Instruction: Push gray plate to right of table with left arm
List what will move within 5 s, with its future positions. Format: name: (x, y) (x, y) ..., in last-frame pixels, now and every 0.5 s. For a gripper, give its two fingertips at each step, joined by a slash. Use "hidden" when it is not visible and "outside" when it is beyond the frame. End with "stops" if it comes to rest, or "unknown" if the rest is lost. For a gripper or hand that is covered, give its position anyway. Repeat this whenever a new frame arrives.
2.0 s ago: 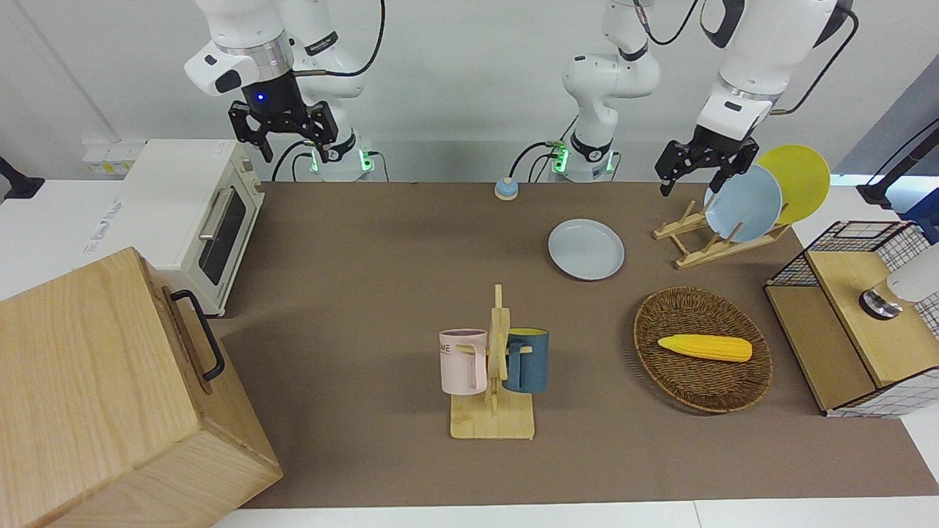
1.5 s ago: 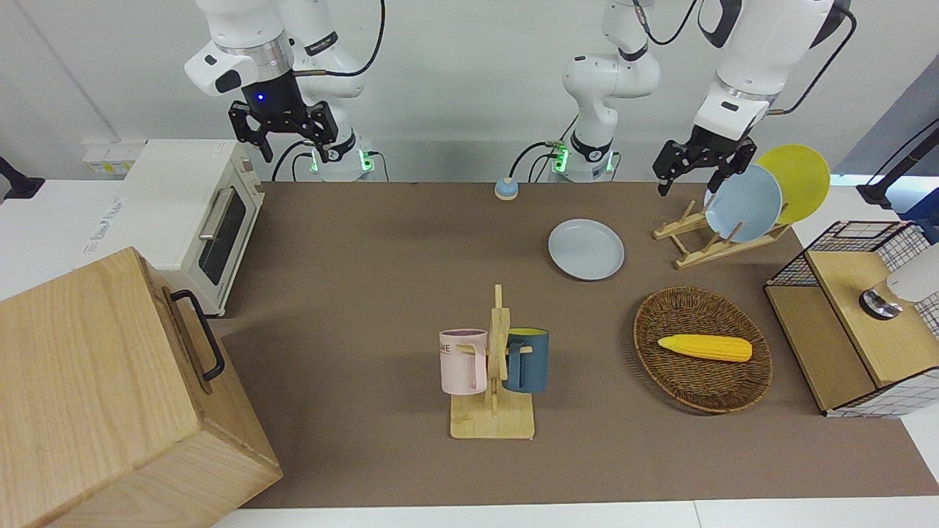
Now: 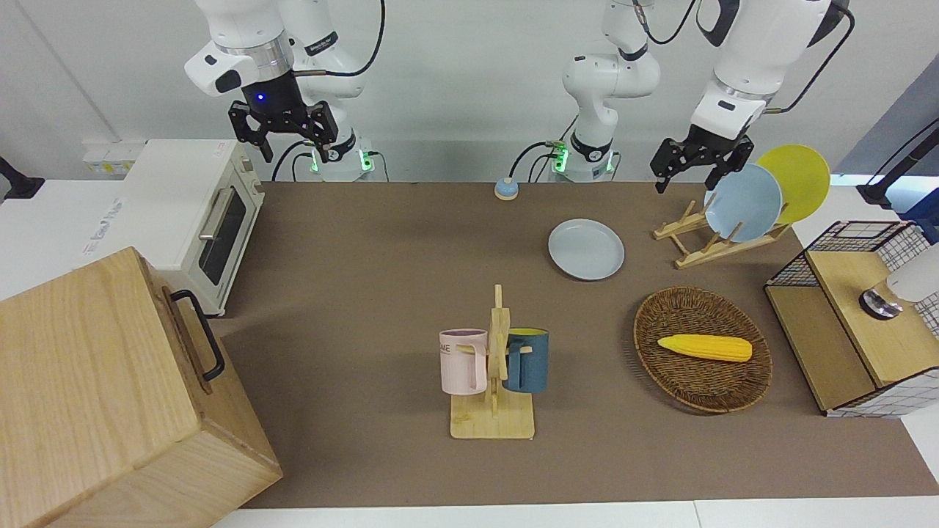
robot's left gripper: (661, 190)/(707, 187) (659, 189)/(705, 186) (653, 204)/(695, 199) (639, 222)/(678, 219) (632, 235)/(668, 233) (620, 242)/(654, 239) (616, 242)/(648, 239) (606, 241)/(636, 237) (603, 241)/(628, 237) (606, 241)/(623, 239) (612, 241)/(616, 241)

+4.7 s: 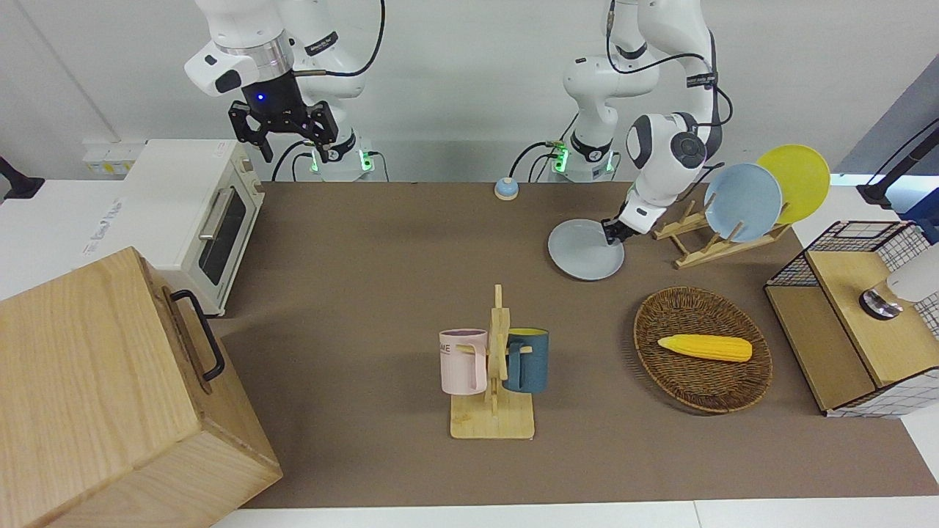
gray plate: (585, 249) (583, 251) (575, 249) (566, 248) (543, 245) (529, 243) (506, 244) (490, 246) (471, 247) (459, 247) (443, 248)
robot's left gripper: (609, 241)/(619, 240) (614, 241)/(615, 241) (614, 241)/(615, 241) (596, 240)/(598, 240) (575, 240)/(576, 240) (555, 237)/(556, 237) (536, 235)/(537, 235) (522, 235)/(524, 235) (500, 235)/(501, 235) (478, 232)/(479, 232) (463, 234)/(465, 234)

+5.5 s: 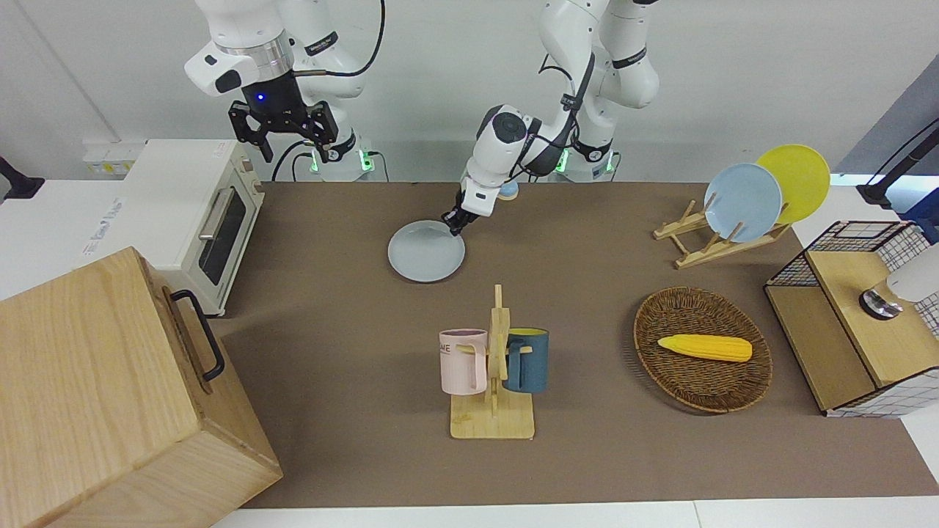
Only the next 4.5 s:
robot's left gripper: (454, 234)/(455, 234) (451, 237)/(457, 234) (440, 239)/(463, 228) (468, 233)/(498, 221) (532, 241)/(567, 236) (594, 248)/(632, 247) (627, 234)/(668, 233) (639, 209)/(684, 209) (643, 191)/(690, 191) (644, 190)/(691, 191)

